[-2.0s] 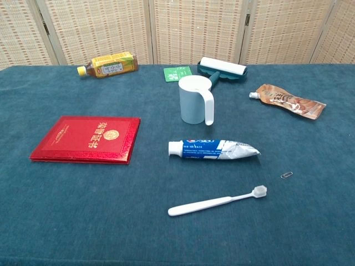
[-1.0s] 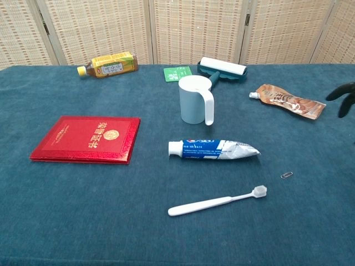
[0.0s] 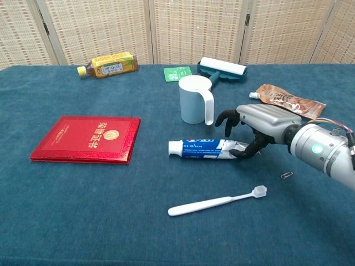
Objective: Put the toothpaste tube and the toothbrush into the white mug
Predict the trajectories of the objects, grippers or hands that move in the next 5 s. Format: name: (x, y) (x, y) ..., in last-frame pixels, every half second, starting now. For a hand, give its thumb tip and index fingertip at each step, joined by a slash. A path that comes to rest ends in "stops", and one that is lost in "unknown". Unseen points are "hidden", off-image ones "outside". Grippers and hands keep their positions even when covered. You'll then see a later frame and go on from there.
blue and white toothpaste tube: (212, 150) (217, 150) (264, 132) (330, 110) (303, 123) (242, 148) (244, 146) (242, 147) (243, 145) (278, 138) (278, 138)
five-fingered robot hand: (231, 151)/(217, 125) (236, 154)/(227, 140) (280, 126)/(270, 119) (334, 91)/(323, 89) (297, 112)/(286, 109) (260, 134)/(213, 87) (259, 143)/(219, 96) (267, 158)/(237, 119) (258, 154)/(244, 136) (295, 143)/(275, 122) (273, 144)/(254, 121)

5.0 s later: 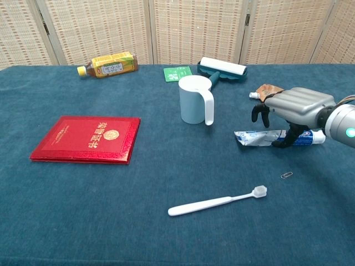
blue and white toothpaste tube: (278, 138) (280, 140) (275, 129) (254, 83) (218, 38) (198, 37) (190, 44) (186, 56) (193, 69) (193, 75) (194, 75)
five-fingered robot hand: (273, 144)/(254, 121) (270, 147)/(259, 132) (264, 132)/(256, 117) (244, 80)/(242, 64) (209, 28)/(212, 15) (189, 25)/(195, 14) (182, 34)/(187, 23) (179, 47)/(183, 35) (187, 63)/(190, 49) (190, 63)/(190, 45) (215, 35)/(212, 16)

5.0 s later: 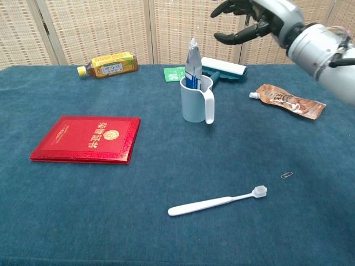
white toothbrush: (218, 202) (218, 202) (218, 202) (218, 202) (218, 202) (218, 201) (231, 193) (264, 154) (249, 138) (246, 139) (249, 140)
five-fingered robot hand: (215, 35)/(212, 16) (258, 58)/(247, 43) (254, 168)/(236, 151) (236, 207)/(217, 191) (231, 209)/(215, 196) (227, 206)/(215, 197) (239, 192)/(231, 186) (271, 153)/(264, 147) (265, 138)/(248, 127) (246, 144)/(226, 139) (252, 157)/(231, 153)

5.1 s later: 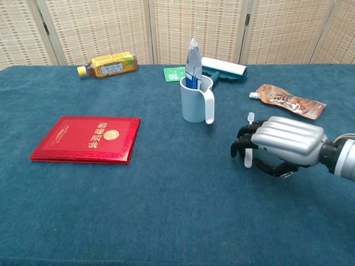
white toothbrush: (250, 140) (264, 139) (273, 137) (272, 137) (268, 137) (268, 137) (268, 137) (270, 135) (266, 112) (240, 54) (216, 40)
five-fingered robot hand: (254, 160)/(234, 156) (279, 151)/(258, 146) (284, 131)/(265, 126) (269, 132)/(253, 127) (261, 139)/(246, 131) (267, 139)/(255, 128) (267, 140)/(258, 132) (264, 140)/(259, 134) (261, 118)/(257, 111) (240, 59)/(240, 52) (215, 43)/(217, 38)

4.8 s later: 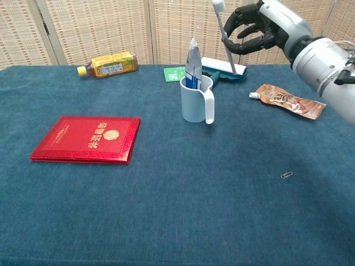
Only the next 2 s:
white toothbrush: (225, 37) (202, 45) (207, 69) (209, 82) (209, 82)
five-fingered robot hand: (225, 41)/(226, 35) (201, 47)/(203, 42) (217, 47)/(216, 33) (274, 56)/(265, 34) (343, 68)/(327, 43)

